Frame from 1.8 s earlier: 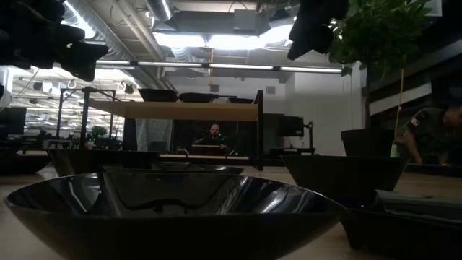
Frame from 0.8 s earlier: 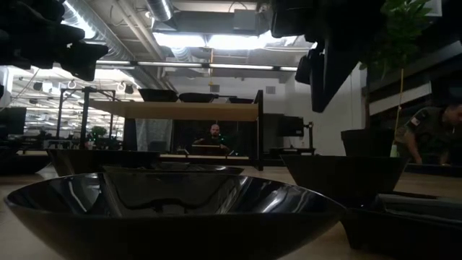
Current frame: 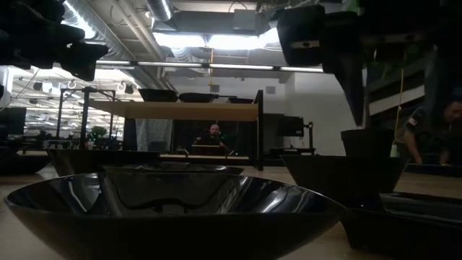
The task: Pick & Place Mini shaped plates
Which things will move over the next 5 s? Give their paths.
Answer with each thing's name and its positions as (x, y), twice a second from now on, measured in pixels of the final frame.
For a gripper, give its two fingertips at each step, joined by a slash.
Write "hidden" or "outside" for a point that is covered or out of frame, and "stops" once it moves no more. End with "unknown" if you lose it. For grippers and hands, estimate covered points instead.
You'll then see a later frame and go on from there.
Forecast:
black square bowl: (344, 181) (344, 181) (329, 180) (269, 118) (229, 75) (210, 59) (197, 39) (186, 26) (177, 32) (169, 55) (165, 72)
robot's right gripper: (410, 138)/(343, 131) (399, 177)/(346, 167) (348, 181)/(338, 178) (293, 116)/(293, 116) (237, 70)/(236, 70) (209, 52)/(209, 52) (195, 20)/(195, 20) (182, 6)/(182, 6) (177, 23)/(177, 23) (168, 51)/(168, 51) (169, 70)/(170, 70)

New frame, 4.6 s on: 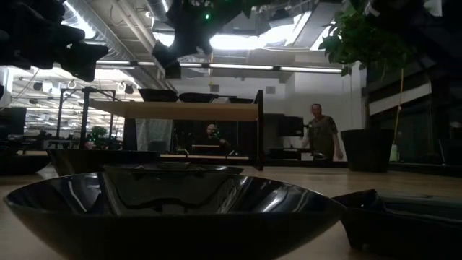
black square bowl: (167, 61) (164, 75) (161, 90) (160, 95) stops
robot's right gripper: (166, 58)/(166, 58) (171, 71)/(173, 71) (165, 73)/(172, 73) (166, 67)/(174, 70) (168, 49)/(175, 55) (180, 28)/(180, 37) (194, 40)/(188, 47) (207, 90)/(182, 90) (218, 138)/(191, 124) (215, 163)/(191, 145) (210, 170)/(193, 156)

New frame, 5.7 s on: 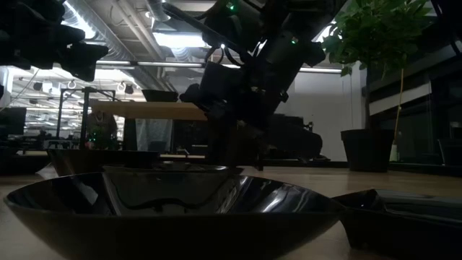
small black rectangular dish: (206, 173) (206, 173) (210, 152) (190, 90) (179, 44) (177, 11) (187, 16) (206, 43) (229, 69) (238, 88) (240, 93)
robot's right gripper: (203, 181)/(199, 177) (212, 180)/(211, 179) (207, 149)/(206, 149) (182, 80)/(182, 80) (173, 32)/(173, 32) outside outside (202, 38)/(202, 38) (228, 67)/(228, 67) (234, 88)/(234, 88) (238, 91)/(238, 91)

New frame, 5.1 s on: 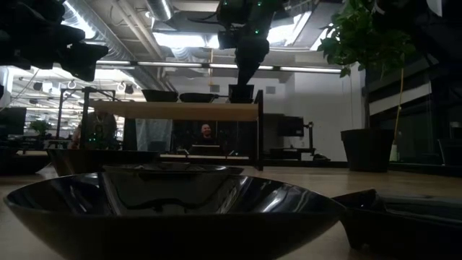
robot's right gripper: (238, 91)/(238, 91) (237, 91)/(237, 91) (236, 90)/(236, 91) (224, 79)/(224, 82) (233, 65)/(231, 72) (267, 22)/(258, 33) (320, 48)/(300, 58) (446, 78)/(407, 94) outside outside outside

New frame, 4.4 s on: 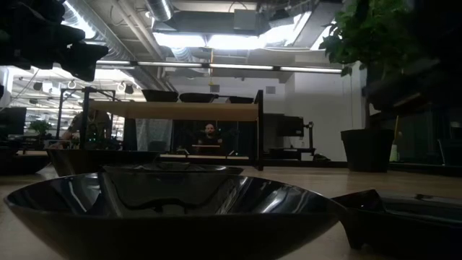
black teardrop dish: hidden hidden hidden hidden hidden hidden hidden (448, 94) (379, 62) (292, 23) (250, 22)
robot's right gripper: outside outside outside outside outside outside outside (426, 70)/(425, 70) (324, 39)/(324, 39) (274, 18)/(274, 18) (245, 27)/(245, 27)

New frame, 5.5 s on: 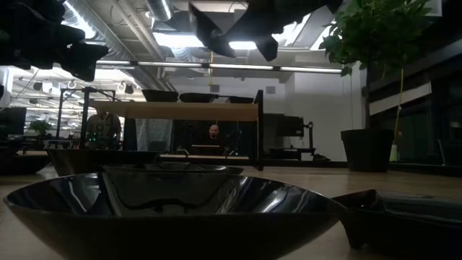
black teardrop dish: (211, 32) (198, 47) (200, 71) (202, 77) (200, 94) stops
robot's right gripper: (222, 39)/(222, 39) (212, 51)/(212, 51) (215, 70)/(215, 70) (216, 77)/(217, 78) (215, 79)/(219, 81) (209, 75)/(215, 82) (211, 77)/(217, 85) (238, 61)/(243, 67) (258, 54)/(259, 61) (302, 54)/(296, 62) (364, 83)/(351, 90)

